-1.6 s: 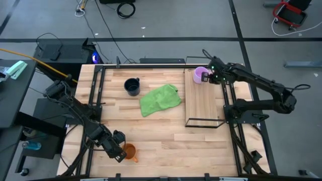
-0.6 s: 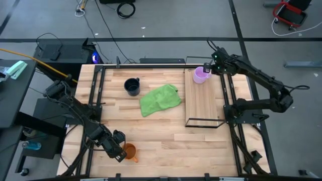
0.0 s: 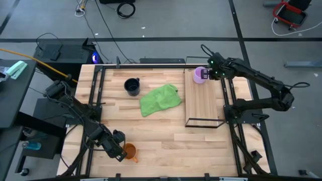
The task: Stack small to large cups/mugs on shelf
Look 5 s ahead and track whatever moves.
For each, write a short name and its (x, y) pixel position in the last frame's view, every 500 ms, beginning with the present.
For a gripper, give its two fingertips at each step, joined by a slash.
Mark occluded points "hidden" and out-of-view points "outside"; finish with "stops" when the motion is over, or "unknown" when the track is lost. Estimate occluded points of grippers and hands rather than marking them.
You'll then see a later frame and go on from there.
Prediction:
robot's left gripper: (119, 154)/(120, 155) (115, 152)/(116, 153) (108, 142)/(109, 142) (110, 134)/(111, 135) (113, 131)/(113, 132) stops
robot's right gripper: (209, 77)/(209, 77) (212, 89)/(212, 89) (216, 97)/(216, 97) (221, 110)/(221, 110) (228, 117)/(228, 117) (229, 123)/(229, 123) (226, 123)/(226, 123) (221, 126)/(221, 126) (215, 125)/(215, 125) (215, 128)/(215, 128) (210, 97)/(210, 97)

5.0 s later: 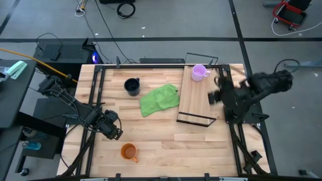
robot's left gripper: (114, 130)/(115, 131) (114, 129)/(115, 130) (117, 128)/(117, 129) (117, 128)/(117, 129) (117, 128)/(117, 129) (121, 126)/(121, 126) (131, 123)/(132, 123) (134, 119)/(135, 119) stops
robot's right gripper: (210, 97)/(210, 97) (219, 65)/(219, 65) (212, 68)/(212, 68) (218, 66)/(218, 66) (213, 61)/(213, 61) (200, 48)/(200, 48) (201, 46)/(204, 46) (217, 53)/(218, 53) (219, 57)/(219, 57) (220, 60)/(220, 60) (216, 58)/(216, 58)

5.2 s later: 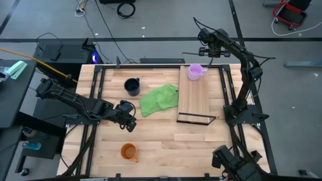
purple mug: (196, 72) (194, 72) (193, 71) (191, 71) (190, 71) (187, 72) stops
robot's right gripper: (215, 57)/(215, 57) (210, 57)/(210, 57) (211, 57)/(211, 57) (210, 55)/(210, 55) (207, 56)/(207, 56) (202, 57)/(202, 57) (210, 58)/(210, 58) (211, 70)/(211, 70) (217, 97)/(217, 97) (219, 111)/(219, 111) (215, 114)/(215, 114)

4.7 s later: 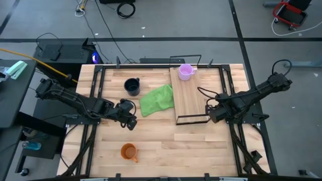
robot's right gripper: (217, 113)/(217, 113) (214, 114)/(214, 114) (209, 117)/(209, 117) (206, 116)/(206, 116) (206, 116)/(206, 116) (212, 108)/(212, 108) (208, 86)/(208, 86) (203, 64)/(203, 64) (203, 55)/(203, 55) (205, 55)/(205, 55) (202, 55)/(202, 55)

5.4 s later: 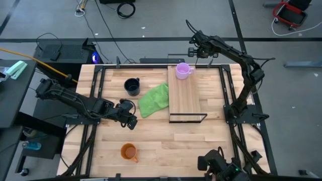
robot's left gripper: (136, 117)/(137, 118) (136, 116)/(137, 117) (137, 113)/(138, 114) (137, 113)/(138, 114) (137, 113)/(138, 114) (135, 116)/(136, 117) (117, 125)/(118, 125) (116, 142)/(117, 142) (120, 143)/(123, 144) (121, 144)/(125, 146) (121, 147)/(125, 149)
robot's right gripper: (200, 56)/(200, 56) (204, 59)/(204, 59) (211, 91)/(211, 91) (209, 113)/(210, 113) (206, 116)/(206, 116) (209, 116)/(209, 116) (212, 108)/(212, 108) (211, 105)/(211, 105) stops

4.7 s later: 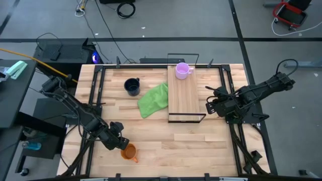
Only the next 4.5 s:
orange mug: (129, 152) (129, 152) (130, 151) (132, 148) (133, 145) (139, 128) (145, 106) (151, 85) (160, 80) (171, 79)
robot's left gripper: (121, 144)/(125, 146) (122, 147)/(125, 149) (125, 147)/(128, 148) (127, 148)/(127, 148) (128, 144)/(128, 144) (126, 124)/(127, 124) (128, 99)/(129, 100) (140, 82)/(141, 82) (162, 75)/(163, 75) (169, 74)/(169, 75)

